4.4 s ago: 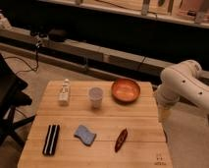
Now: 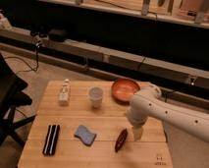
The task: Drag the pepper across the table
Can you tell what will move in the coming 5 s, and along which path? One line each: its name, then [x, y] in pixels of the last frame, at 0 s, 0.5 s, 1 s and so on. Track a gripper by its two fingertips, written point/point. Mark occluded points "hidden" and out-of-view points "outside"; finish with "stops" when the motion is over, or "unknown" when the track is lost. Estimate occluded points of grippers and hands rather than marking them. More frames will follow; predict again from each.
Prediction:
robot's right gripper: [136, 140]/[126, 118] [136, 142]/[125, 120] [135, 143]/[124, 121] [131, 145]/[111, 130] [132, 148]/[118, 127] [133, 147]/[116, 130] [132, 149]/[118, 129] [134, 149]/[117, 131] [132, 150]/[118, 130] [128, 144]/[122, 136] [129, 141]/[125, 135]

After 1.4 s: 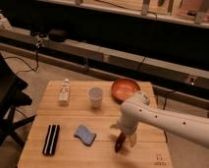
dark red pepper: [121, 140] [121, 140] [121, 140] [121, 140] [121, 140] [121, 140] [121, 141] [122, 142] [125, 138] [130, 135] [131, 133]
robot's right gripper: [132, 146]/[112, 129] [133, 147]/[117, 127] [133, 148]/[116, 129] [132, 149]/[118, 129] [133, 149]/[117, 131] [132, 150]/[119, 129] [129, 146]/[121, 135] [128, 142]/[123, 136] [132, 138]/[129, 133] [135, 136]/[131, 131] [137, 133]/[133, 128]

